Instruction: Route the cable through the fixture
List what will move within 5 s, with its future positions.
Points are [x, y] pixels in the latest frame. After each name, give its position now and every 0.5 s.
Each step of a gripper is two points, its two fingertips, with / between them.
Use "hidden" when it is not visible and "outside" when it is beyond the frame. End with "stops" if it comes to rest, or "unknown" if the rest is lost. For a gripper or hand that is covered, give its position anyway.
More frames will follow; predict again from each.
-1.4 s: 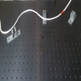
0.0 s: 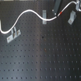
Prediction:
white cable with red band: [38, 16] [37, 16] [36, 16] [35, 16] [37, 16] [39, 17] [40, 17] stops

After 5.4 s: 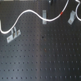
robot gripper: outside outside [71, 5]/[73, 4] [68, 6]/[70, 5] [68, 6]/[70, 6] [69, 7]/[71, 7] [71, 6]/[73, 5] [71, 6]/[72, 5] [69, 7]/[71, 6] [65, 5]/[67, 4] [60, 2]/[62, 2]

